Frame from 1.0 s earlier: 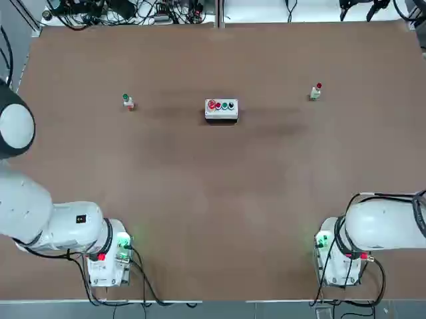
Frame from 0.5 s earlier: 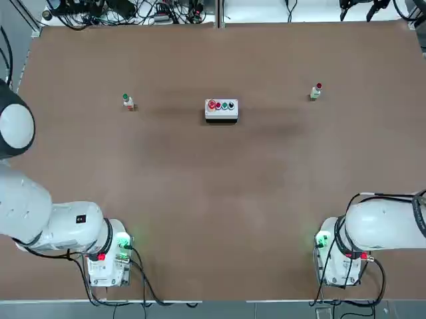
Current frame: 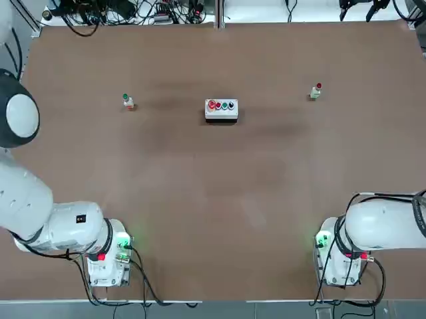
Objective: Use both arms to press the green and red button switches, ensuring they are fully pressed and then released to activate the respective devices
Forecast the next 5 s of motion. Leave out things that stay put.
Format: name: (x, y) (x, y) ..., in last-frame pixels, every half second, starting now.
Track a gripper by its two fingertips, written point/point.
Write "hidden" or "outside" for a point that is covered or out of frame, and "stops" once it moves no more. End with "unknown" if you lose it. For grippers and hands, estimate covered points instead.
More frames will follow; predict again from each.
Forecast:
left gripper: (99, 19)/(93, 20) (107, 39)/(102, 40) (115, 60)/(112, 60) (122, 79)/(120, 79) (125, 90)/(123, 90) (126, 95)/(124, 95) (126, 97)/(124, 97) stops
right gripper: (341, 21)/(368, 21) (342, 26)/(360, 27) (342, 32)/(351, 32) (341, 38)/(343, 39) (332, 50)/(334, 50) (328, 61)/(330, 62) (326, 67)/(328, 68) (323, 72)/(325, 73) (321, 77)/(323, 77) (321, 80)/(323, 81) (320, 81)/(322, 82)

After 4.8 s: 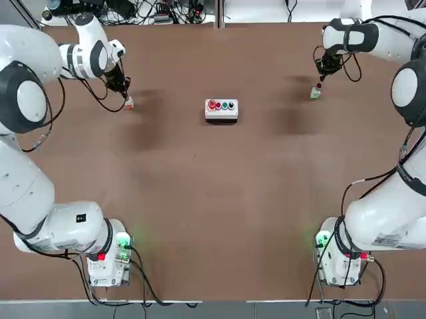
left gripper: (127, 98)/(125, 98) (127, 99)/(125, 99) (127, 99)/(125, 99) (127, 99)/(125, 99) (127, 99)/(125, 99) (127, 98)/(125, 98) (126, 97)/(124, 97) (122, 82)/(116, 82) (111, 54)/(100, 56) (95, 23)/(77, 25) outside
right gripper: (320, 81)/(322, 82) (320, 82)/(322, 82) (319, 84)/(321, 84) (319, 84)/(321, 84) (319, 83)/(321, 84) (321, 80)/(323, 81) (321, 76)/(325, 77) (320, 65)/(333, 67) (324, 50)/(345, 53) (334, 33)/(358, 35) (338, 26)/(362, 28)

